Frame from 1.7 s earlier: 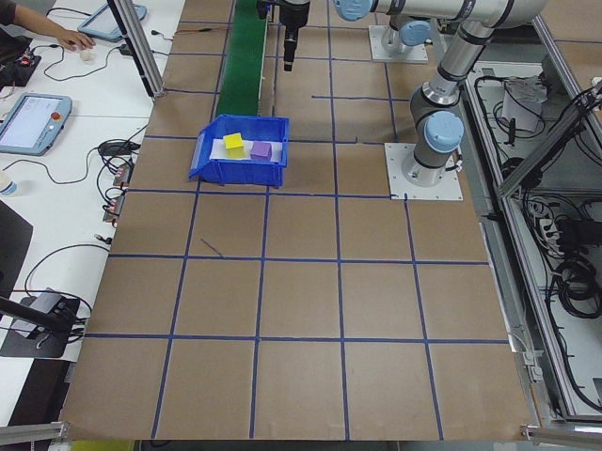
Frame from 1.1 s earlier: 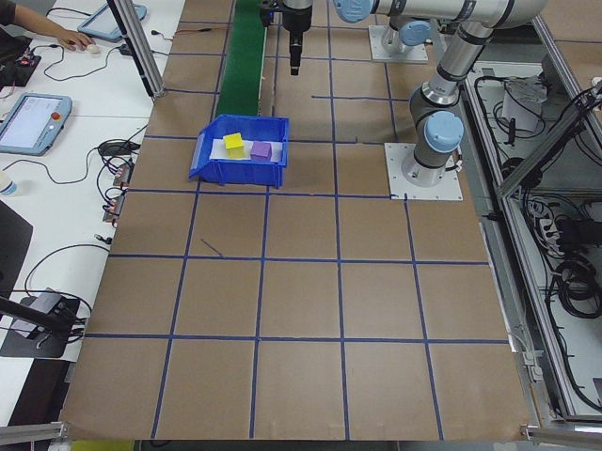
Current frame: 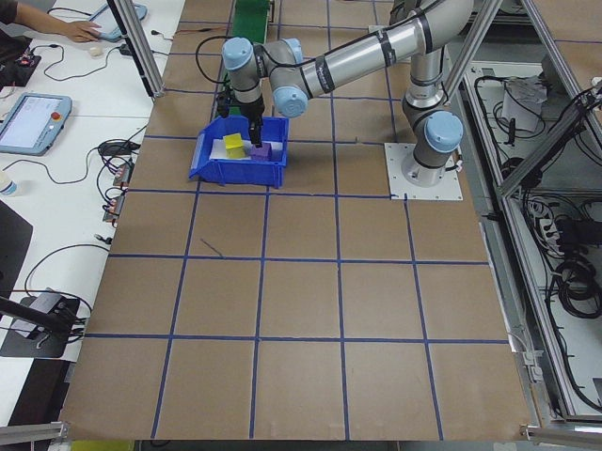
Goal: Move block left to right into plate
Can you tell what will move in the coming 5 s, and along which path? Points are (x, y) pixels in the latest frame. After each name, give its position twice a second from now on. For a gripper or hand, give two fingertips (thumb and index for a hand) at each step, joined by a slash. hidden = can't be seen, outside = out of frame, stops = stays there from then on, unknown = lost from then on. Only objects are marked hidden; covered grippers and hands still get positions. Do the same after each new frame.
purple block: (261, 151) (261, 151) (261, 151) (261, 151) (261, 151) (258, 146) (256, 139) (253, 133) (248, 121) (243, 110) (239, 100)
small cream ball: (95, 51) (95, 51) (90, 51) (82, 52) (75, 53) (72, 47) (71, 41) (70, 35) (69, 39) (68, 44) (67, 48)
black robot gripper: (257, 148)/(258, 138) (257, 156)/(258, 144) (258, 159)/(259, 147) (258, 158)/(259, 147) (258, 158)/(259, 147) (256, 151)/(257, 141) (253, 142)/(254, 133) (251, 133)/(252, 125) (246, 122)/(247, 114) (242, 111)/(243, 103) (238, 100)/(239, 92)
human hand: (97, 25)/(102, 33) (104, 20)/(110, 27) (100, 22)/(105, 30) (89, 28)/(91, 37) (78, 34)/(77, 44) outside outside outside outside outside (64, 19)/(67, 25)

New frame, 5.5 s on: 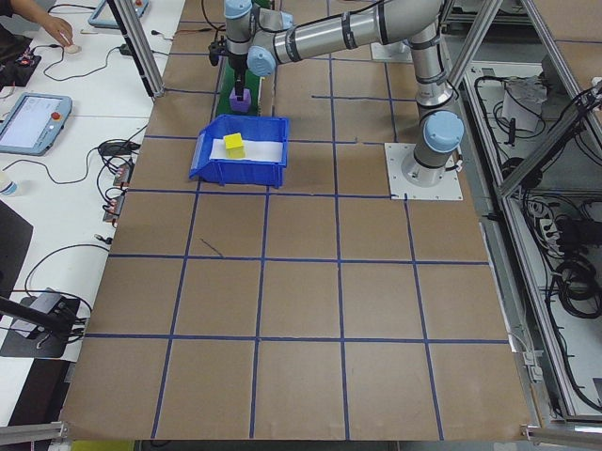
yellow block: (234, 146) (234, 146) (234, 146) (234, 146) (233, 144) (231, 141) (229, 138) (230, 112) (233, 91) (235, 90) (238, 92)
small cream ball: (71, 49) (77, 54) (82, 59) (85, 60) (88, 59) (92, 58) stops
black robot gripper: (239, 101)/(240, 92) (233, 112)/(233, 103) (226, 124)/(227, 114) (226, 139)/(227, 128) (227, 147)/(228, 137) (228, 146)/(228, 135) (228, 144)/(228, 133) (230, 120)/(229, 108) (231, 98)/(231, 88) stops
human hand: (71, 36)/(71, 45) (76, 25)/(76, 33) (80, 14)/(81, 21) outside outside outside outside outside outside outside outside

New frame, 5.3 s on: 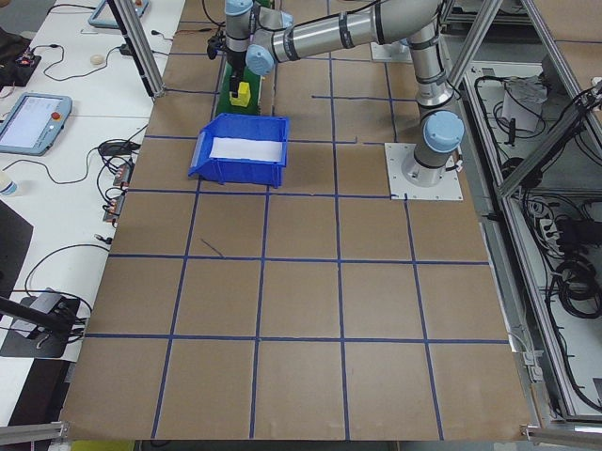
purple block: hidden hidden (249, 34) (250, 28) (251, 24) (251, 19) (252, 14) (253, 9) hidden hidden hidden
yellow block: (240, 94) (240, 88) (241, 82) (241, 77) (242, 71) (243, 65) (244, 60) (245, 56) (245, 51) (246, 46) (247, 41)
black robot gripper: (234, 98)/(235, 88) (252, 87)/(253, 78) (269, 76)/(270, 68) (283, 81)/(283, 72) (291, 82)/(291, 73) (290, 80)/(290, 70) (286, 80)/(286, 70) (287, 83)/(287, 73) (285, 84)/(285, 75) (281, 84)/(281, 74) (280, 84)/(280, 74)

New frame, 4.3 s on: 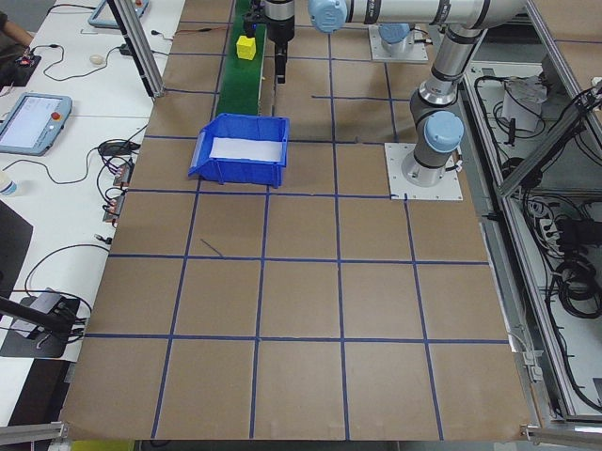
yellow block: (245, 48) (246, 43) (247, 38) (248, 33) (249, 29) (249, 25) (250, 20) (250, 14) (251, 10) (251, 6) (252, 3)

